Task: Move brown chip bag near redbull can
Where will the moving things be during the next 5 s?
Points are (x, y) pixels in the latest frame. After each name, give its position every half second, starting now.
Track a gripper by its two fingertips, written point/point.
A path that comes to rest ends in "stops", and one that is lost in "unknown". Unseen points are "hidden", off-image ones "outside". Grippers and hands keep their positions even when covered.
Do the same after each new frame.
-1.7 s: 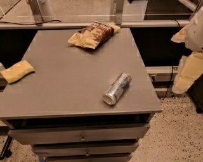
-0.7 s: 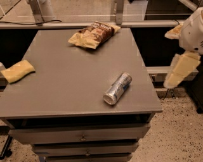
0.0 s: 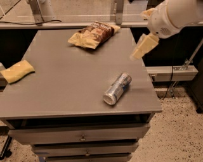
brown chip bag: (94, 35) (94, 35) (94, 35) (94, 35) (94, 35) (93, 34) (91, 33) (91, 33) (92, 33) (98, 35) (107, 39)
robot gripper: (132, 58)/(141, 15) (120, 52)/(131, 11) (115, 50)/(128, 11) (106, 51)/(117, 15) (97, 51)/(109, 19) (90, 51)/(101, 23) (88, 47)/(94, 31) (89, 43)/(90, 36) (91, 40)/(92, 35) (101, 37)/(102, 33) (111, 41)/(113, 36)

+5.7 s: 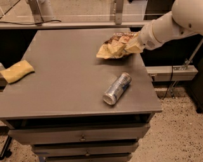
brown chip bag: (119, 45) (121, 49) (121, 53) (123, 55) (128, 57) (132, 58) (133, 59) (133, 58) (134, 57) stops
robot gripper: (126, 49)/(127, 45) (127, 57)/(127, 53) (125, 62)/(127, 57) (128, 65)/(130, 59) (136, 66)/(137, 61) (142, 67)/(144, 62) (144, 69)/(145, 64) (144, 73)/(144, 65) (144, 81)/(148, 57) (148, 84)/(156, 46) (153, 77)/(168, 34)

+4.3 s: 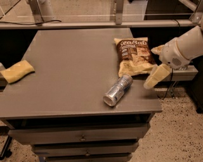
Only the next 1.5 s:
robot gripper: (146, 86)/(152, 50) (151, 80)/(164, 38) (156, 73)/(176, 25) (160, 68)/(185, 17)

